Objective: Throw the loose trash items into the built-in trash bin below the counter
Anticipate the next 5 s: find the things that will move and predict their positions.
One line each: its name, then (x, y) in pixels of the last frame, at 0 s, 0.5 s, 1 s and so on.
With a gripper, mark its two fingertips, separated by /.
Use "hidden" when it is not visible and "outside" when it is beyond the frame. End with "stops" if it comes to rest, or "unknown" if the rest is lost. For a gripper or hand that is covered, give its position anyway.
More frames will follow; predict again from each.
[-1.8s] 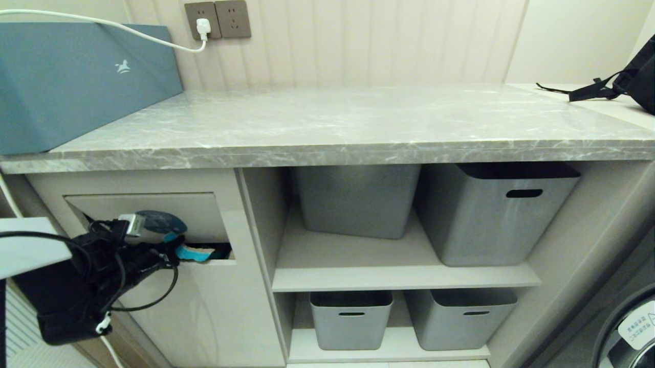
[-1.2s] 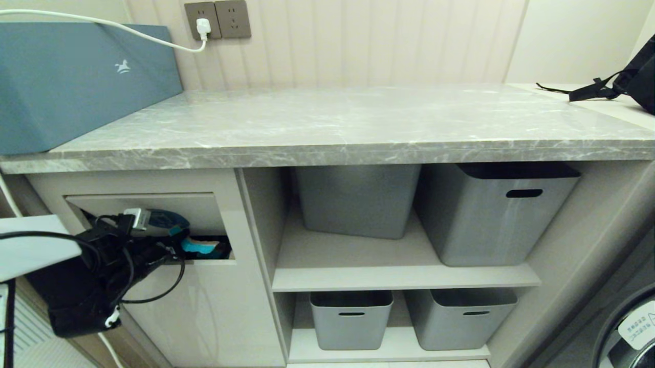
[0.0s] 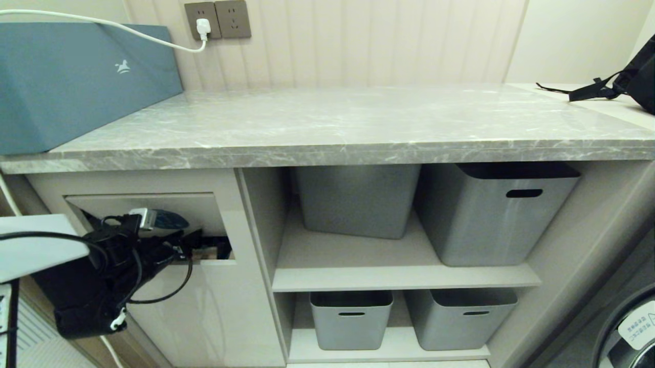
robot's left gripper: (181, 230)/(200, 229) (176, 231)/(206, 230) (160, 244)/(197, 240) (130, 259)/(156, 256) (95, 301)/(97, 301) outside outside outside outside stops

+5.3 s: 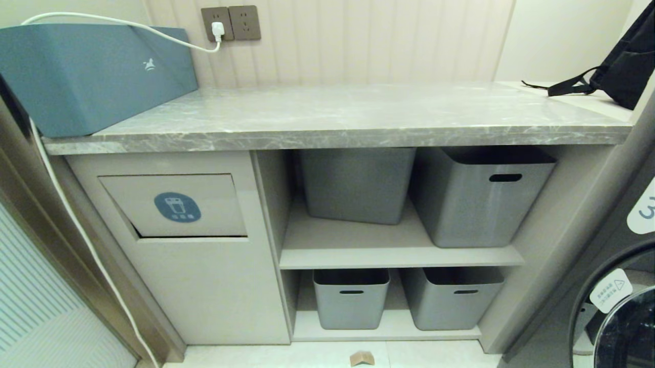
trash bin flap with blue sticker: (175, 205) (197, 185) (212, 171) (213, 169) (208, 159) (194, 140) (175, 118) (150, 91) (119, 64) (83, 36) (53, 10)

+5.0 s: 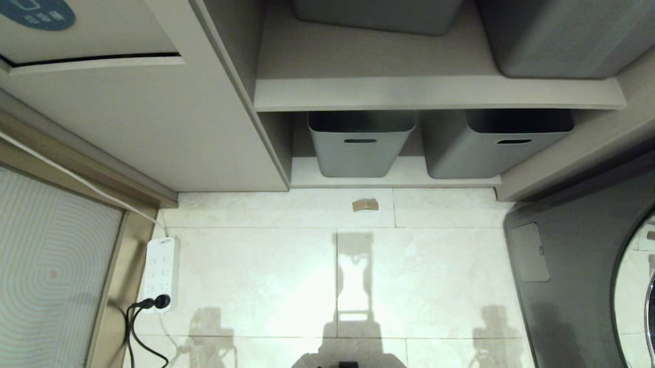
trash bin flap with blue sticker: (53, 10) (46, 4) (45, 4) (45, 4) (45, 4) (45, 4) (45, 4) (45, 4) (43, 3) (42, 2) (35, 1)

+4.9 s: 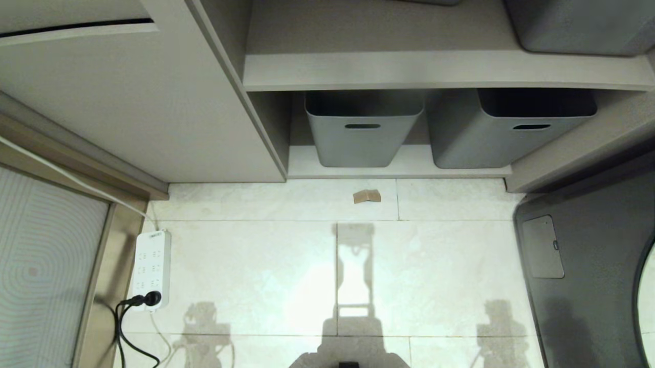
robot's right gripper: outside outside outside (551, 162)/(553, 162) (451, 243)/(453, 243) (412, 250)/(413, 250) (371, 225)/(373, 225) (358, 209)/(359, 209) (369, 210)/(370, 211) (370, 206)/(371, 206) (399, 209)/(400, 209)

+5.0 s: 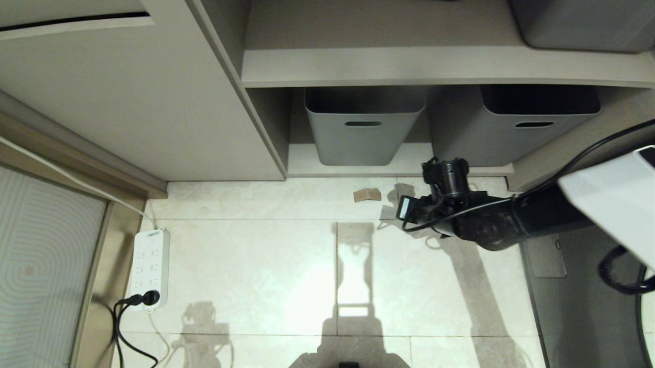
trash bin flap with blue sticker: (34, 1) (34, 1) (34, 1) (34, 1) (28, 4) (18, 10) stops
robot's left gripper: outside outside outside outside outside outside outside (52, 320)/(53, 321) (236, 348)/(237, 350) (298, 345)/(299, 346) (333, 287)/(335, 287)
robot's right gripper: (399, 209)/(400, 209) (524, 269)/(525, 269) outside outside outside outside outside stops

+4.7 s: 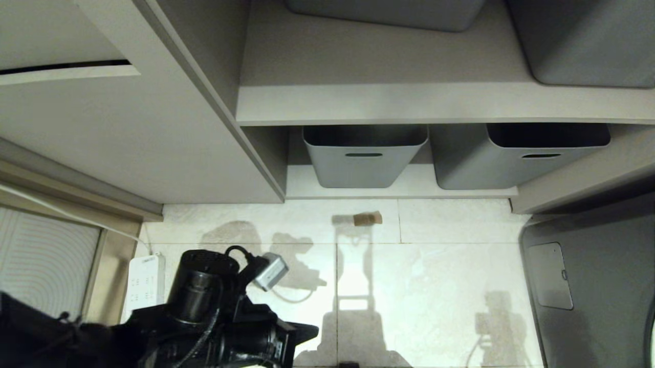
robot's left gripper: (318, 329)/(319, 330) (338, 267)/(339, 267) (359, 249)/(360, 249) (365, 239)/(365, 239) (358, 231)/(373, 233) (359, 225)/(387, 230) (356, 216)/(390, 221) (316, 240)/(346, 243) (192, 311)/(194, 311) outside outside

